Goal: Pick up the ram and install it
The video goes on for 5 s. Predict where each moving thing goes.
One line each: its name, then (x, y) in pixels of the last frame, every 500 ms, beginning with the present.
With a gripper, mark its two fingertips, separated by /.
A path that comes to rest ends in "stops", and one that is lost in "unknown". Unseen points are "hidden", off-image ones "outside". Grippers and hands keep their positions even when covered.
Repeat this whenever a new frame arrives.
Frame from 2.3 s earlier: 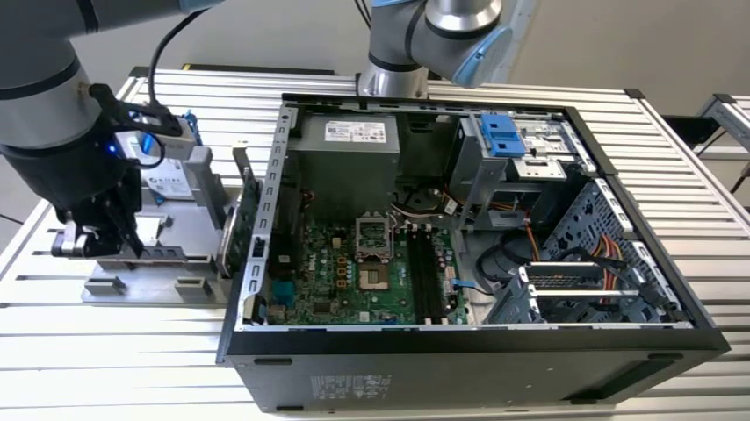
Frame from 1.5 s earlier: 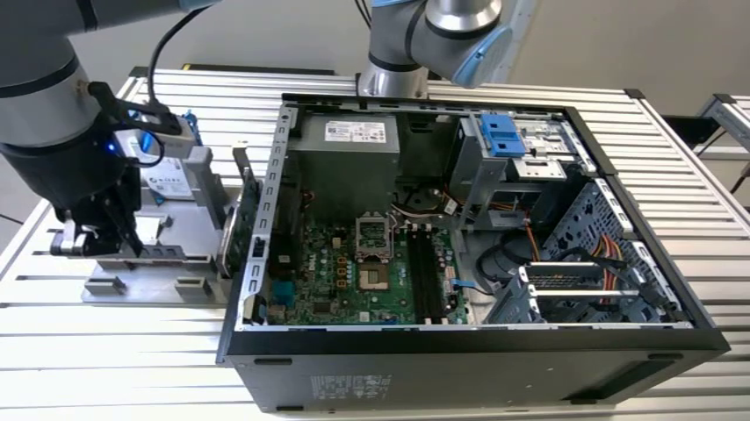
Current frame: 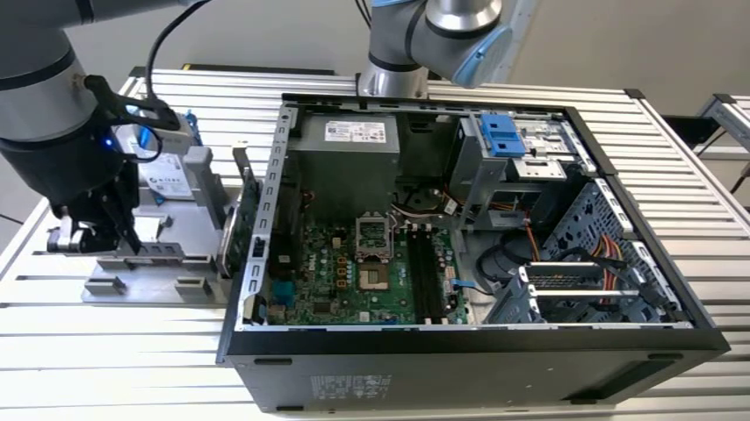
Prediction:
RAM stick: (121, 251) (118, 249) (115, 246) (112, 242) (110, 239) (109, 236) (107, 234) (105, 233) (104, 230) stops
gripper: (129, 250)/(129, 250) (127, 247)/(127, 247) (125, 243)/(125, 243) (123, 240)/(123, 240) (121, 237)/(121, 237) (119, 235)/(119, 235) (118, 233)/(118, 233) (117, 232)/(117, 232) (115, 230)/(115, 230) stops

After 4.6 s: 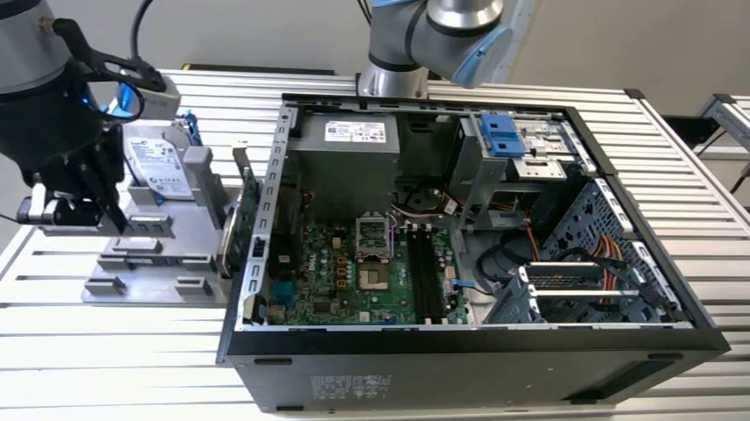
RAM stick: (102, 228) (100, 226) (98, 223) (96, 220) (94, 218) (91, 215) (90, 213) (89, 211) (87, 209) stops
gripper: (114, 228)/(114, 228) (112, 226)/(112, 226) (110, 223)/(110, 223) (108, 220)/(108, 220) (106, 217)/(106, 217) (104, 214)/(104, 214) (103, 212)/(103, 212) (101, 209)/(101, 209) (100, 207)/(100, 207) stops

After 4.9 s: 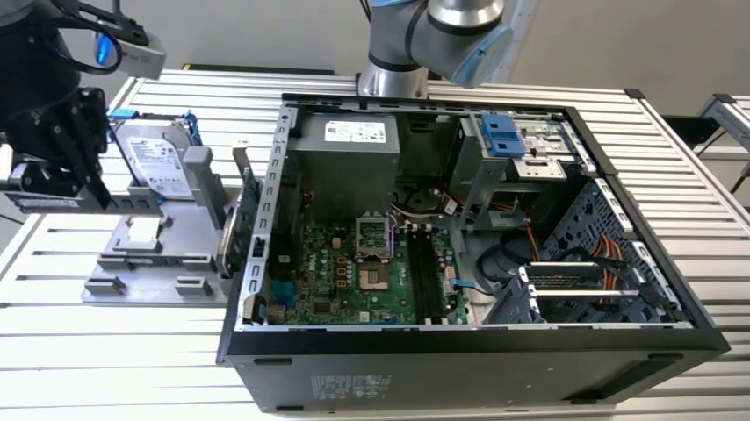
RAM stick: (84, 205) (82, 202) (80, 200) (77, 198) (75, 193) (72, 189) (70, 186) (70, 186) (76, 186) (83, 186) (92, 186)
gripper: (97, 203)/(97, 203) (95, 201)/(95, 201) (94, 199)/(94, 199) (92, 196)/(92, 196) (89, 192)/(89, 192) (86, 188)/(86, 188) (84, 185)/(84, 185) (84, 184)/(84, 184) (88, 184)/(88, 184) (99, 184)/(99, 184) (108, 184)/(108, 184)

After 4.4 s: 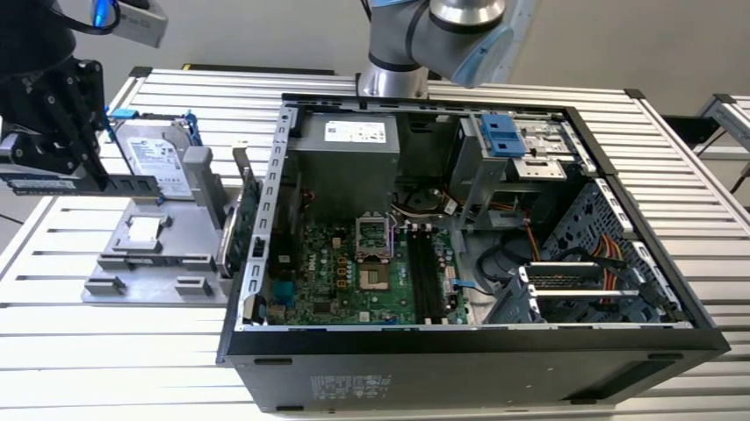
RAM stick: (81, 186) (90, 186) (100, 186) (109, 186) (118, 186) (127, 186) (136, 186) (145, 186) (153, 186) (159, 186) (166, 186)
gripper: (97, 184)/(97, 184) (106, 184)/(106, 184) (115, 184)/(115, 184) (124, 184)/(124, 184) (133, 184)/(133, 184) (141, 184)/(141, 184) (149, 184)/(149, 184) (157, 184)/(157, 184) (165, 184)/(165, 184) (173, 184)/(173, 184) (180, 184)/(180, 184)

